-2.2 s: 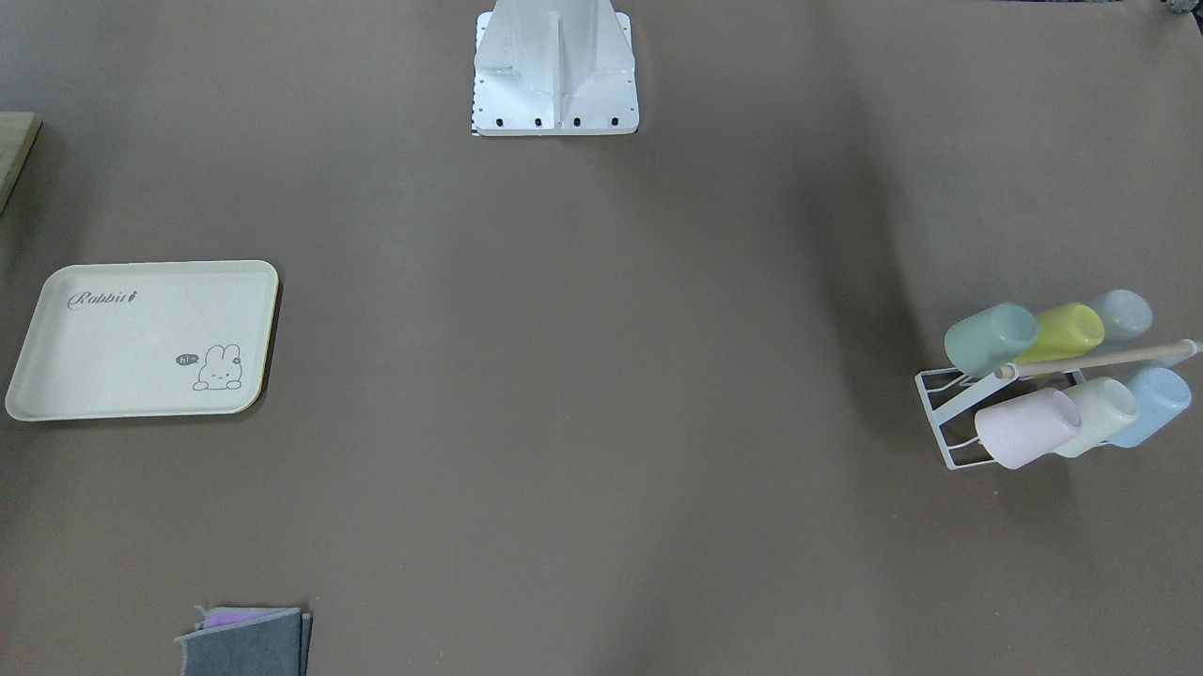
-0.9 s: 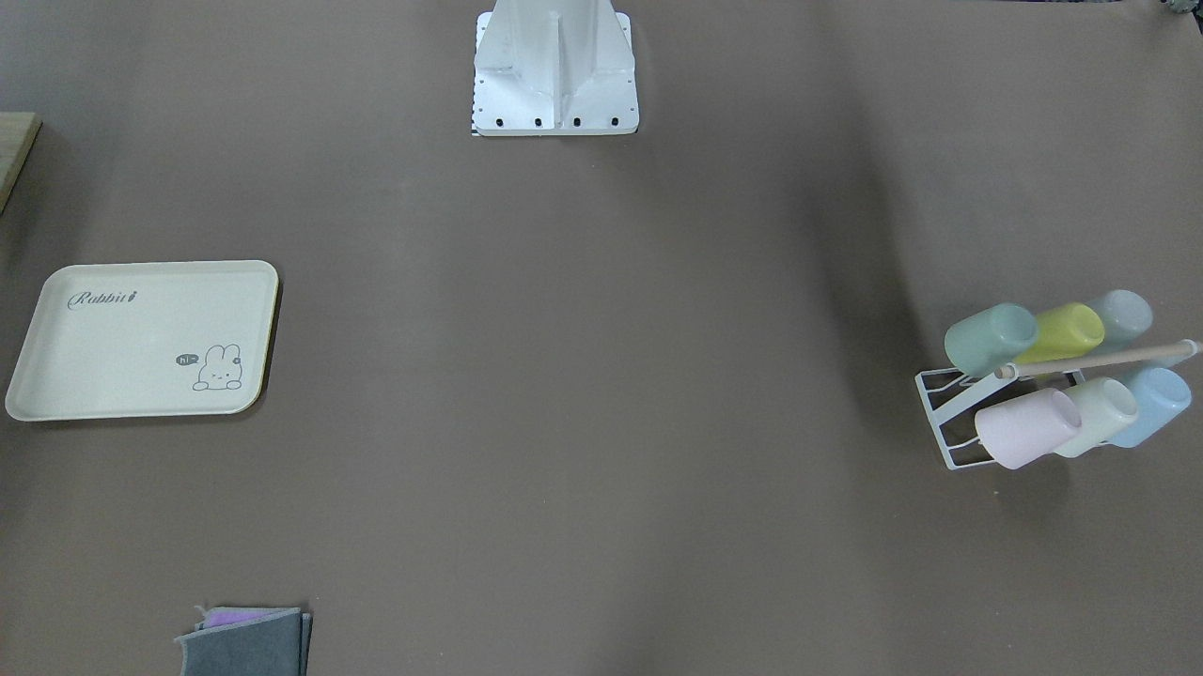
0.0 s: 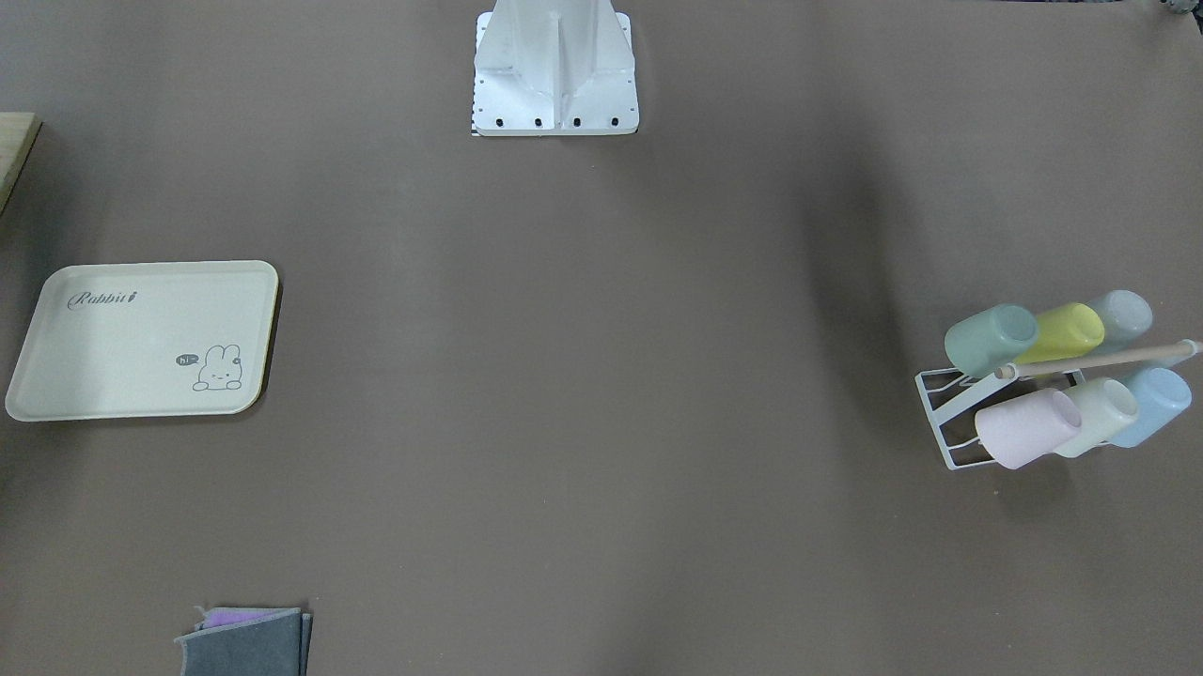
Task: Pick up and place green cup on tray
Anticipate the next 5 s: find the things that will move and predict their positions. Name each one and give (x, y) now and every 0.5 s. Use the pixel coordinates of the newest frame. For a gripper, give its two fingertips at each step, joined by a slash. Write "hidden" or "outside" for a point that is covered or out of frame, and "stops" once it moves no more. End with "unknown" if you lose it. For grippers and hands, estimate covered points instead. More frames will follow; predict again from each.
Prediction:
cream rabbit tray: (145, 340) (145, 340) (145, 340) (145, 340) (145, 340) (144, 345) (149, 352) (193, 340) (349, 326) (513, 314) (534, 315)
robot's left gripper: outside outside outside/(1139, 257) (1181, 281)/(1086, 258) (1149, 296)/(1070, 266) (1118, 309)/(1066, 274) (1037, 315)/(1032, 270) (1002, 328)/(1025, 278) (998, 342)/(1028, 291) (993, 361)/(1028, 312) (989, 376)/(1023, 329)
robot's right gripper: outside (41, 383)/outside (61, 342)/outside (54, 321)/(4, 322) (53, 327)/(6, 326) (48, 335)/(25, 335) (44, 338)/(41, 338) (75, 339)/(72, 340) (226, 342)/(224, 343) (405, 323)/(402, 324) (455, 322)/(452, 322)

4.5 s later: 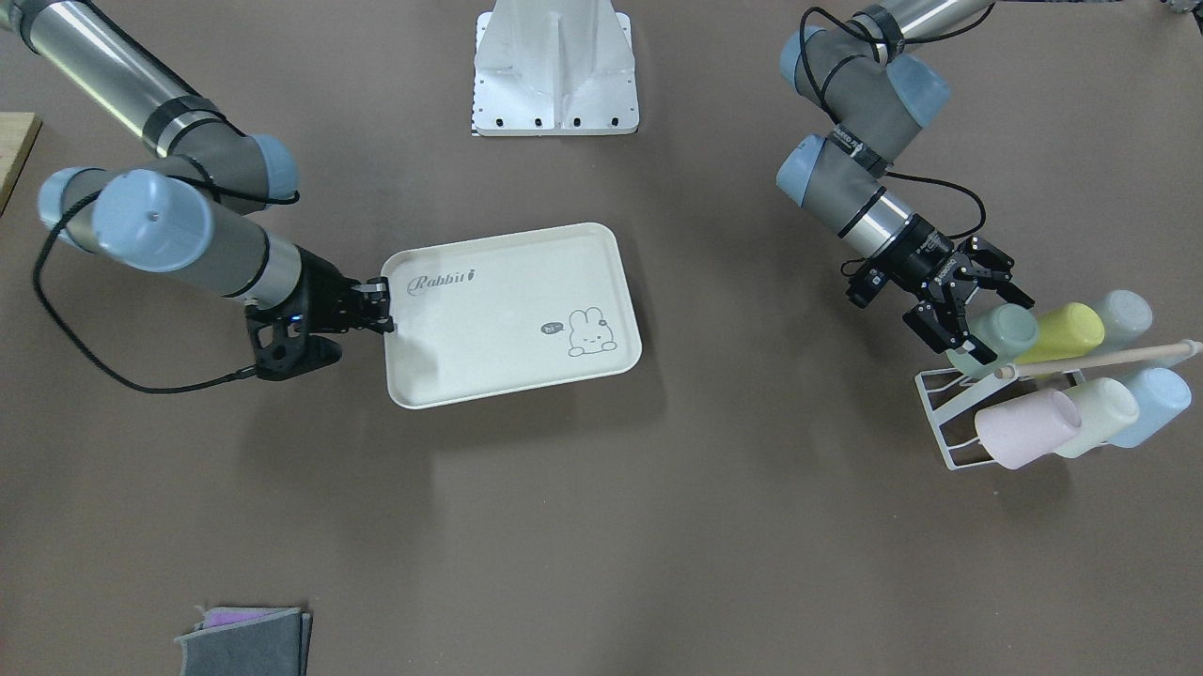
cream rabbit tray: (511, 314) (532, 315) (552, 317) stops
green cup: (991, 338) (991, 338) (991, 338) (991, 338) (992, 340) (999, 335) (1016, 317) (1016, 301) (990, 287) (952, 280) (896, 286)
robot's left gripper: (994, 359)/(1029, 310) (989, 375)/(1024, 328) (987, 382)/(1022, 336) (982, 384)/(1016, 340) (986, 383)/(1013, 346) (988, 379)/(1014, 345) (1003, 361)/(1031, 328) (1023, 334)/(1052, 302) (1005, 320)/(1035, 290) (942, 306)/(970, 285) (880, 309)/(898, 301)
robot's right gripper: (394, 325)/(392, 326) (453, 322)/(450, 323) (457, 318)/(454, 319) (433, 335)/(404, 339) (290, 356)/(230, 357) (76, 330)/(17, 327) outside outside outside stops

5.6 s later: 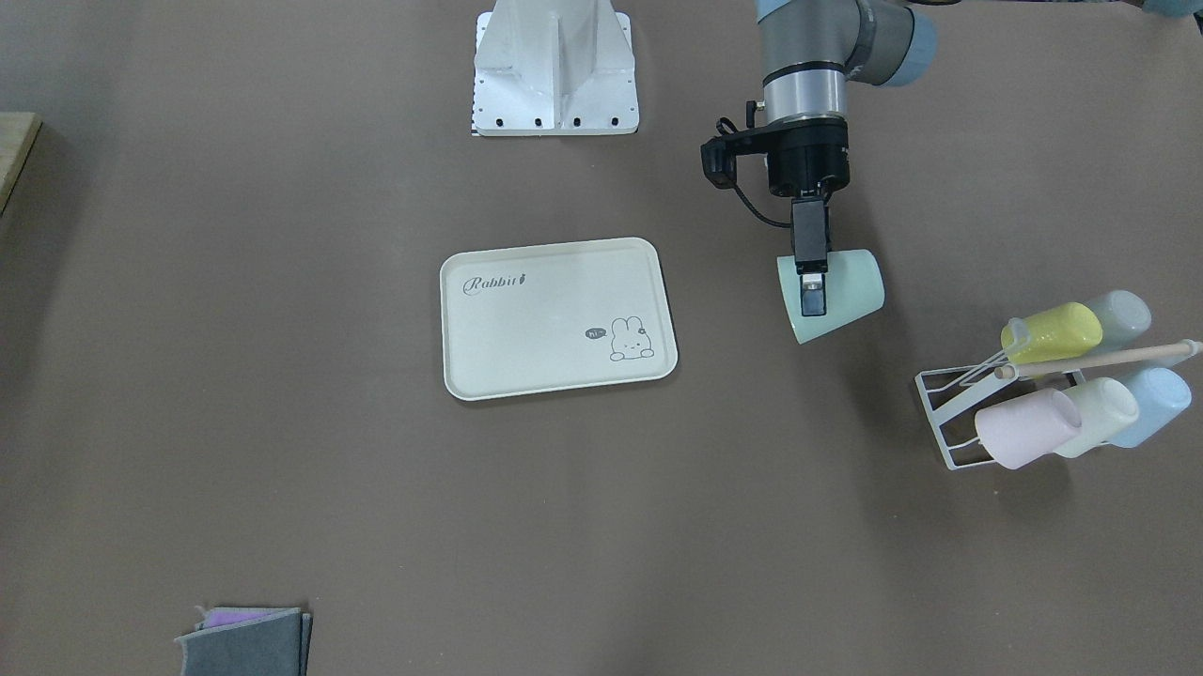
green cup: (829, 293) (743, 288) (657, 283) (597, 297) (572, 305) (566, 304) (560, 302) (547, 299) stops
robot's left gripper: (815, 317)/(817, 317) (723, 303)/(713, 300) (648, 308)/(628, 293) (597, 328)/(570, 301) (569, 338)/(542, 303) (573, 340)/(546, 302) (563, 329)/(539, 291) (541, 321)/(519, 283) (542, 325)/(521, 288) (538, 329)/(518, 292) (547, 335)/(522, 291)

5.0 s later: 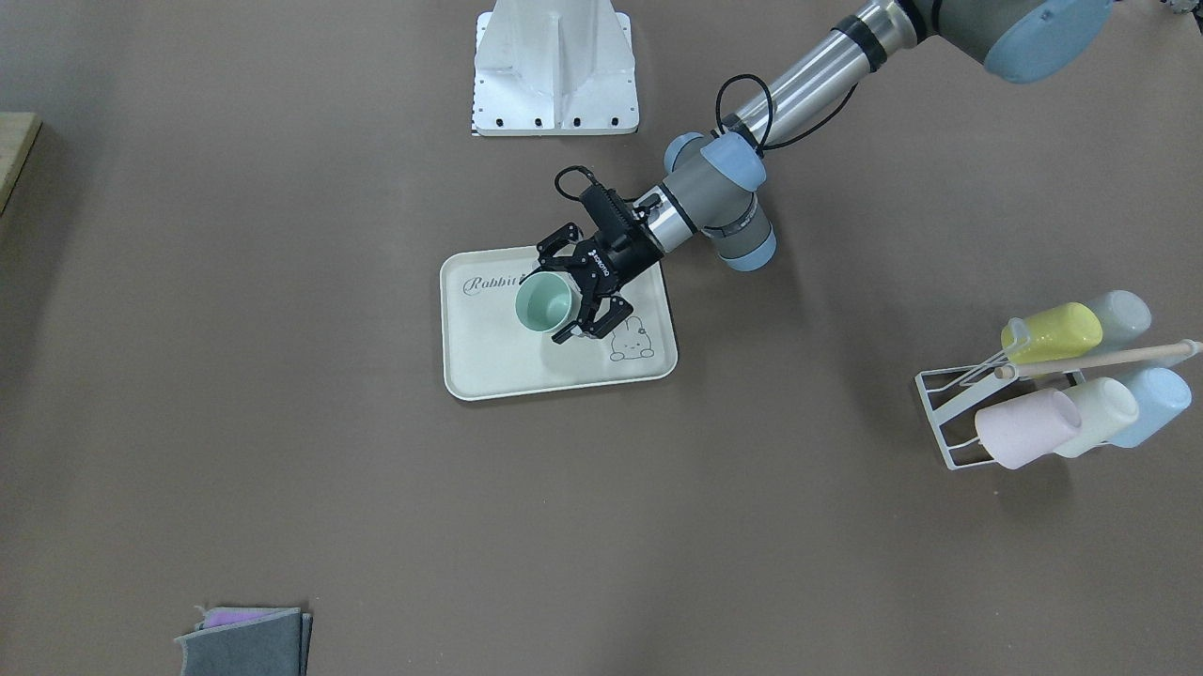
robot's left gripper: (550, 335)/(524, 291) (574, 336)/(544, 287) (575, 319)/(545, 268) (559, 308)/(528, 256) (587, 354)/(545, 304) (689, 430)/(631, 389) (856, 453)/(780, 425) (961, 418)/(872, 391) (1174, 356)/(1076, 342) outside outside

